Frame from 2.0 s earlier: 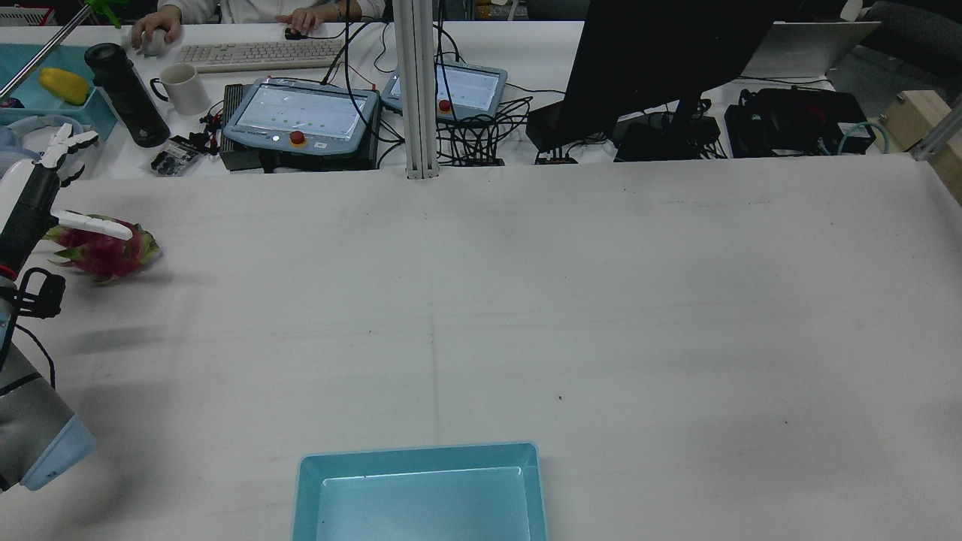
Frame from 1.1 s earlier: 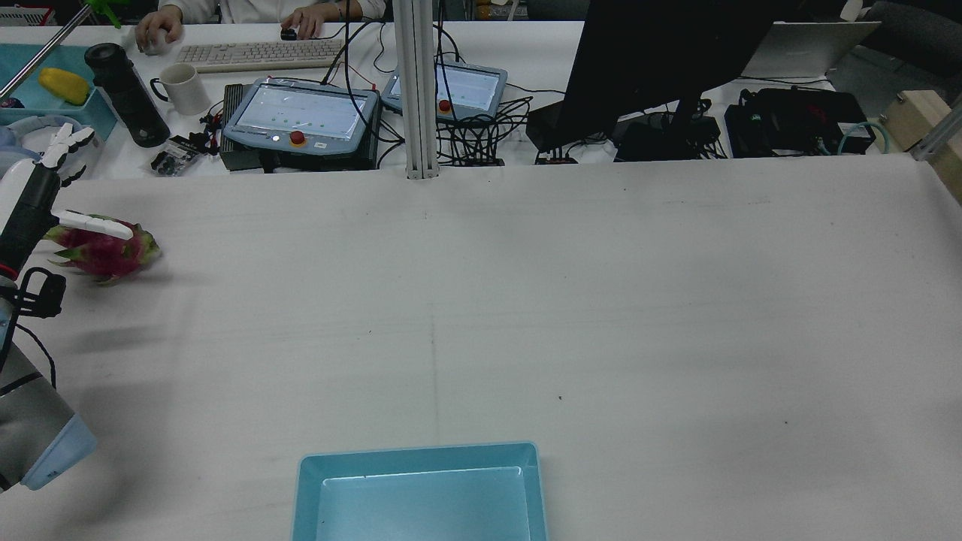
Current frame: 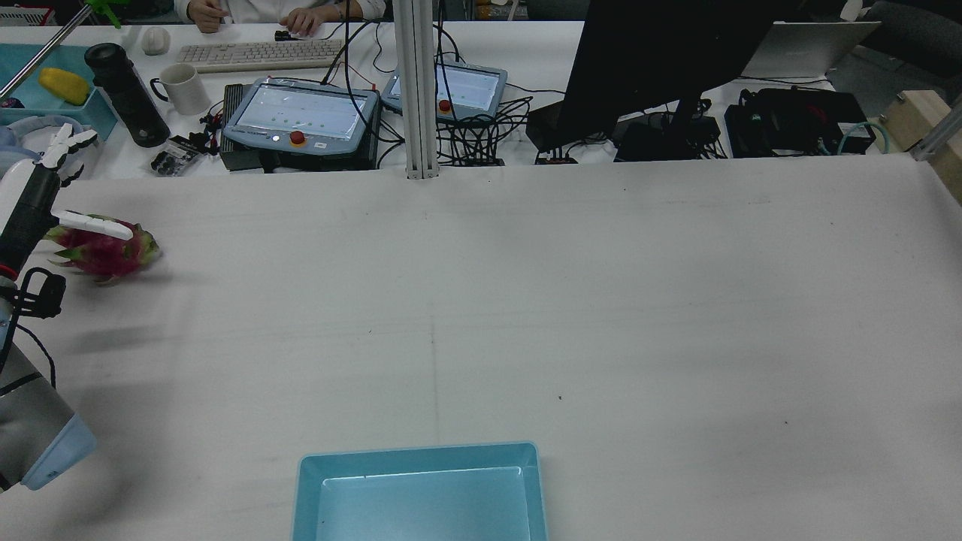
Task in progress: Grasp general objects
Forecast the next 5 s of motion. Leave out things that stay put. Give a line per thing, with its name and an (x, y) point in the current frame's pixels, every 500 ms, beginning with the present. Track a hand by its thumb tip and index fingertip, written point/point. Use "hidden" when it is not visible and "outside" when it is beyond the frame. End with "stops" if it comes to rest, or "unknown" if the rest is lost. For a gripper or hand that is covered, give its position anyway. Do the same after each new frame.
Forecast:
white five-fingered robot hand: (131, 234)/(95, 134) (132, 234)/(96, 132) (128, 216)/(96, 115) (125, 208)/(95, 103) (125, 205)/(105, 80) (128, 233)/(127, 95) (122, 296)/(131, 177) (137, 315)/(148, 203) (144, 299)/(151, 193) (128, 287)/(130, 188) (120, 290)/(120, 196)

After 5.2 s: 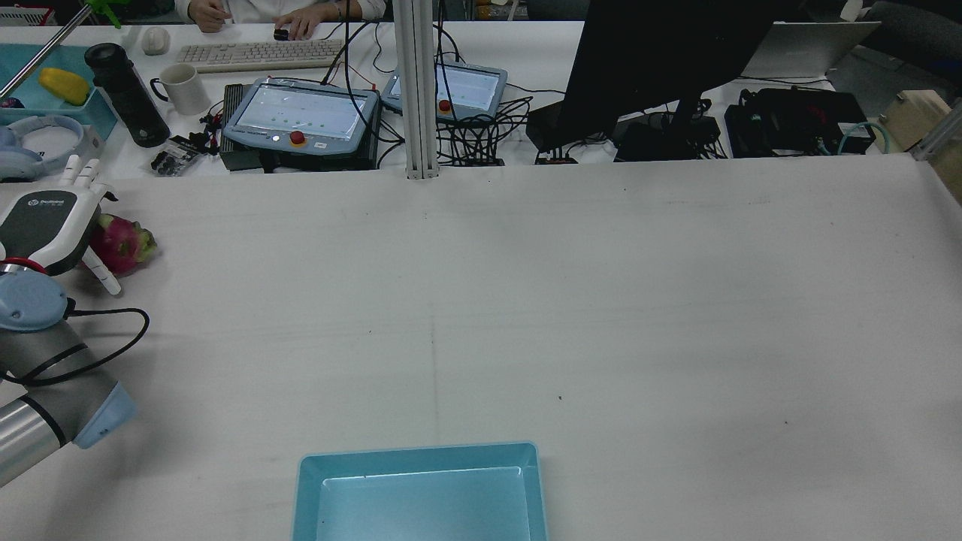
pink dragon fruit: (105, 245) (103, 244) (101, 240) (101, 230) (102, 219) (120, 204) (163, 183) (205, 161) (236, 240) (263, 347) (290, 439)
white five-fingered robot hand: (117, 292)/(116, 198) (116, 295)/(110, 206) (119, 291)/(104, 209) (128, 272)/(100, 200) (137, 252)/(97, 191) (153, 233)/(117, 175) (176, 215)/(171, 147) (199, 196)/(224, 120) (199, 289)/(267, 199) (191, 414)/(306, 308) (199, 503)/(340, 408)

